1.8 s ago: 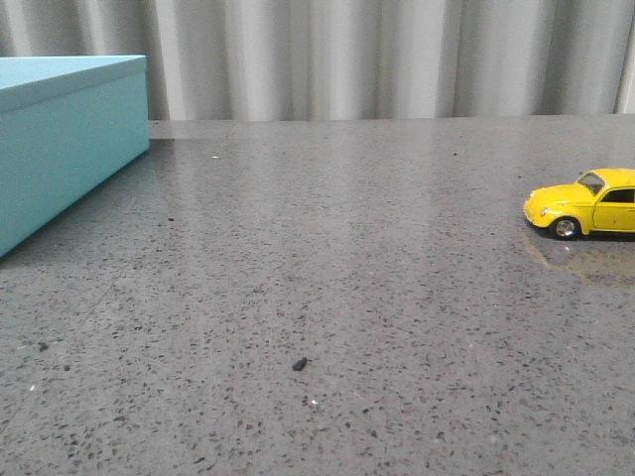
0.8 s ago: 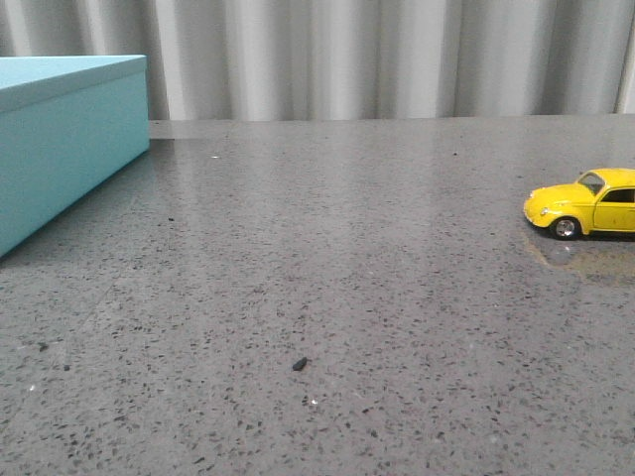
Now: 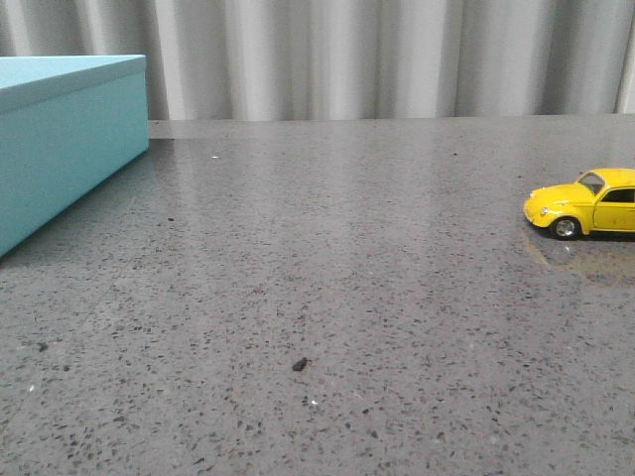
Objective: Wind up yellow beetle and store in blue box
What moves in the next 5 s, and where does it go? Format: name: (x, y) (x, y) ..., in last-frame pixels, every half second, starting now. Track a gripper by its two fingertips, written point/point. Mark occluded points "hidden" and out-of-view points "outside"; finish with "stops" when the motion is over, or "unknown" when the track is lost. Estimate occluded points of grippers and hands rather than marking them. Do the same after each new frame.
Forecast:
robot's right gripper: outside outside outside outside outside outside (579, 107)/(579, 107) (561, 152)/(561, 152) (564, 162)/(564, 162) (563, 165)/(563, 165) (583, 168)/(583, 168)

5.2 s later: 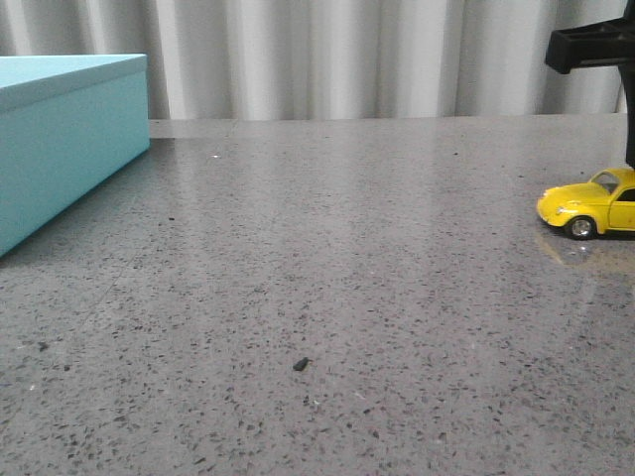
yellow toy beetle car: (618, 203) (622, 204) (626, 205) (595, 204) (401, 201) (166, 200) (128, 200) stops
robot's left gripper: outside outside outside outside outside outside outside outside outside (125, 57)/(121, 92) (150, 129)/(145, 163)
robot's right gripper: (590, 170)/(590, 170) (622, 171)/(622, 171) outside outside outside outside outside outside outside outside outside

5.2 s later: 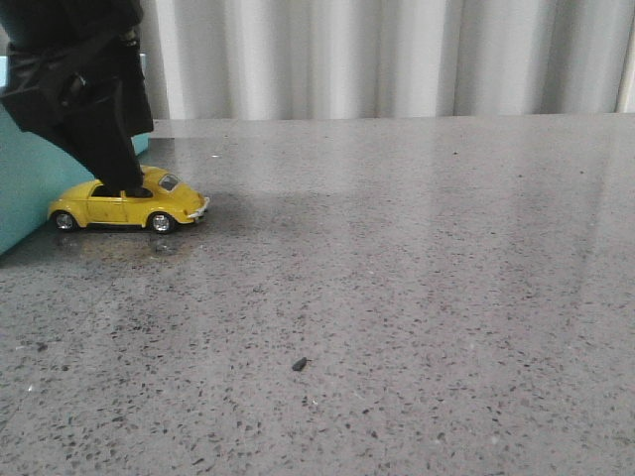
yellow toy beetle car: (128, 200) (128, 200) (129, 200) (139, 171) (174, 59) hidden hidden hidden hidden hidden hidden
robot's left gripper: (153, 139)/(147, 174) (156, 173)/(145, 210) (157, 189)/(148, 218) (155, 179)/(147, 202) (196, 11)/(200, 22) outside outside outside/(3, 130) (10, 134)/(34, 139) (5, 137)/(32, 142) (22, 57)/(23, 57)

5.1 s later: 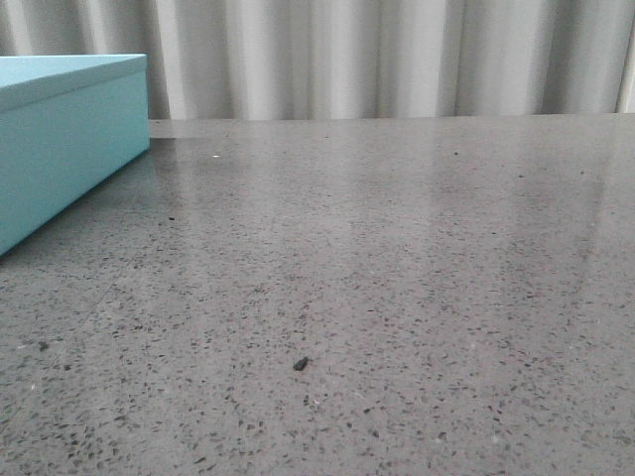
robot's left gripper: (23, 26)/(24, 26) outside outside outside outside outside outside outside outside outside outside

